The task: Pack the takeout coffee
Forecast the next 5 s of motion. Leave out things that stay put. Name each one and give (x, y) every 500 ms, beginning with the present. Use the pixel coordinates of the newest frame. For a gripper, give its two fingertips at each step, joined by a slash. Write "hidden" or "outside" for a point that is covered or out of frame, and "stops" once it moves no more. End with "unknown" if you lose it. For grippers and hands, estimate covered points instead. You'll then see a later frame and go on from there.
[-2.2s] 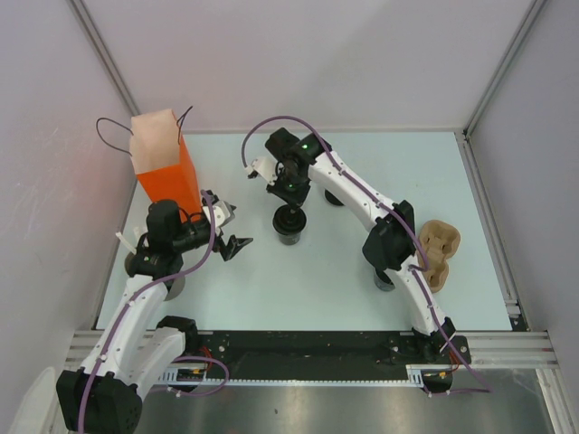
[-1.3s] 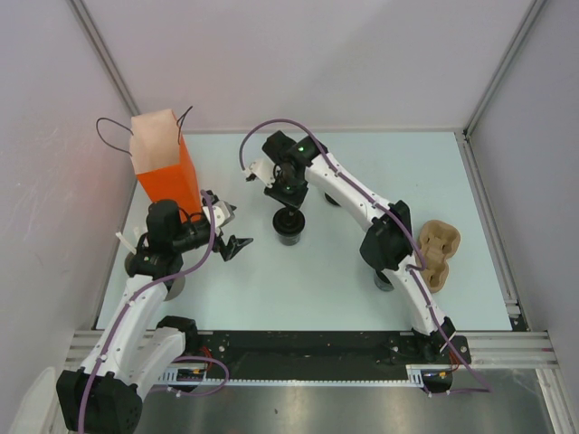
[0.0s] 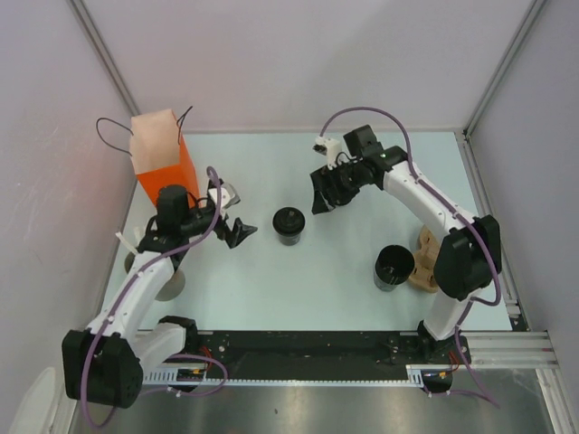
robot's left gripper: (241, 202)/(257, 228) (259, 198)/(275, 220) (263, 191)/(280, 213) (265, 192)/(283, 213) (265, 194)/(283, 214) (265, 197)/(283, 216) (264, 197)/(281, 215) (260, 203)/(275, 214) (259, 206)/(271, 213) (263, 206)/(274, 212) (271, 208)/(277, 211)
robot's right gripper: (313, 211)/(330, 201) (295, 205)/(310, 199) (291, 209)/(306, 205) (290, 215)/(304, 211) (289, 217)/(301, 214) stops

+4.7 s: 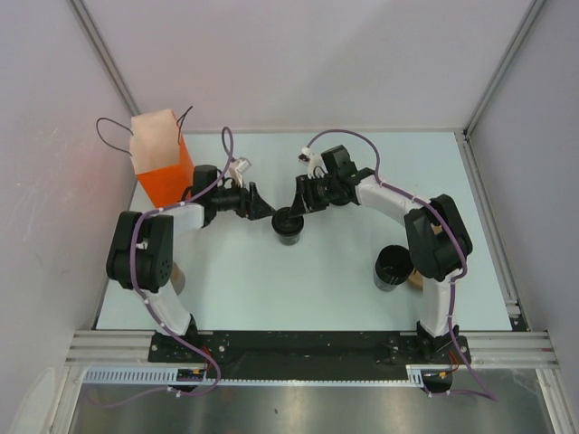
robot's left gripper: (266, 207)/(276, 212) (273, 209)/(277, 211) (276, 209)/(278, 210) (270, 207)/(278, 211) (272, 198)/(281, 205) (279, 211)/(287, 217) (282, 216)/(288, 219) (285, 212)/(290, 215) stops
robot's right gripper: (290, 215)/(297, 214) (290, 215)/(297, 213) (291, 215)/(297, 213) (289, 216)/(296, 213) (288, 216)/(295, 213) (290, 215)/(297, 213) (291, 214)/(298, 212) (295, 212)/(306, 209) (301, 207)/(309, 206) (304, 205)/(310, 206) (301, 208)/(305, 209)

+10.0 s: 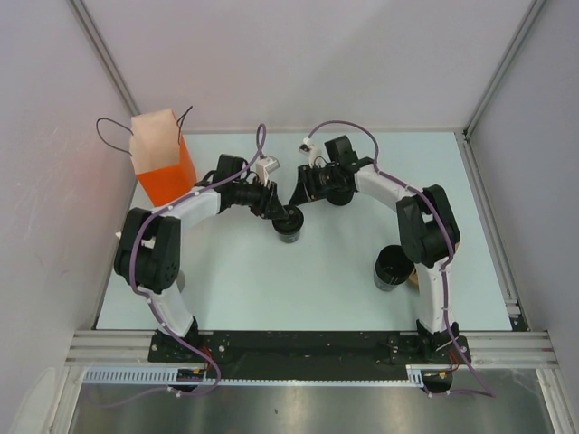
robot's left gripper: (282, 213)/(287, 217) (281, 212)/(287, 217) (281, 212)/(287, 217) (281, 212)/(287, 217) (281, 212)/(287, 217) (282, 212)/(287, 217) (281, 212)/(288, 217) (278, 209)/(287, 217) (270, 204)/(279, 211) (265, 214)/(272, 217) (269, 212)/(275, 214)
robot's right gripper: (291, 207)/(297, 205) (292, 209)/(298, 206) (292, 210)/(298, 207) (298, 210)/(308, 206) (295, 211)/(305, 209) (290, 214)/(299, 212) (291, 214)/(296, 214) stops

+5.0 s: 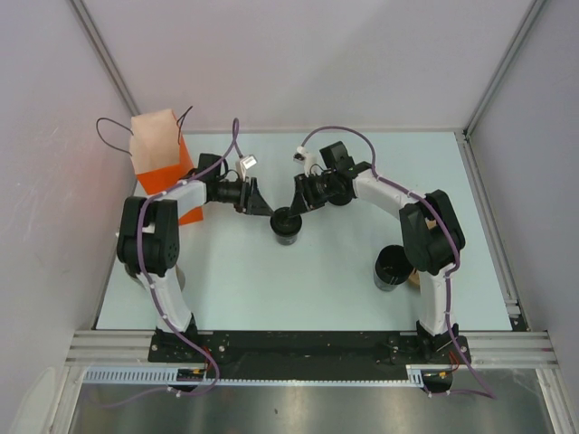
robot's left gripper: (269, 212)/(275, 214) (272, 207)/(277, 209) (276, 207)/(279, 209) (276, 210)/(279, 211) (277, 211)/(280, 213) (272, 205)/(280, 211) (275, 198)/(281, 205) (272, 217)/(278, 223) (269, 222)/(277, 228) (270, 221)/(277, 227) (279, 214)/(285, 219)
robot's right gripper: (290, 216)/(294, 214) (288, 216)/(293, 214) (289, 216)/(293, 214) (289, 216)/(293, 214) (289, 216)/(293, 214) (289, 217)/(293, 215) (289, 218)/(296, 214) (294, 217)/(304, 212) (295, 204)/(305, 199) (308, 210)/(314, 209) (305, 213)/(311, 213)

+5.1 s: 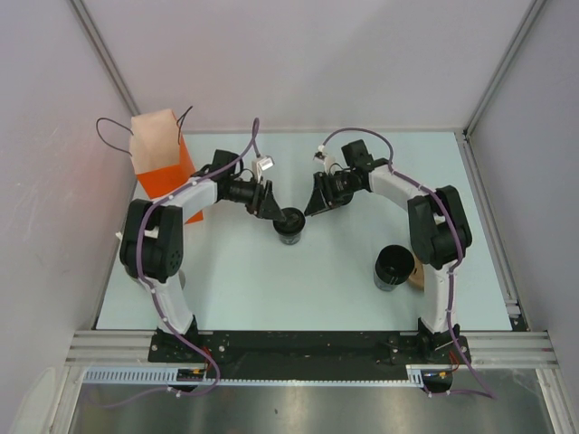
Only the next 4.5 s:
robot's left gripper: (279, 214)/(286, 219) (285, 217)/(291, 220) (285, 217)/(291, 220) (286, 217)/(290, 220) (286, 217)/(290, 220) (286, 217)/(290, 220) (285, 212)/(291, 216) (285, 198)/(294, 208) (265, 196)/(278, 212) (213, 186)/(239, 209)
robot's right gripper: (305, 214)/(310, 213) (304, 214)/(308, 213) (303, 216)/(307, 216) (304, 218)/(308, 217) (304, 219)/(308, 219) (305, 216)/(312, 213) (306, 214)/(314, 210) (308, 208)/(318, 202) (314, 206)/(326, 195) (322, 216)/(333, 202)

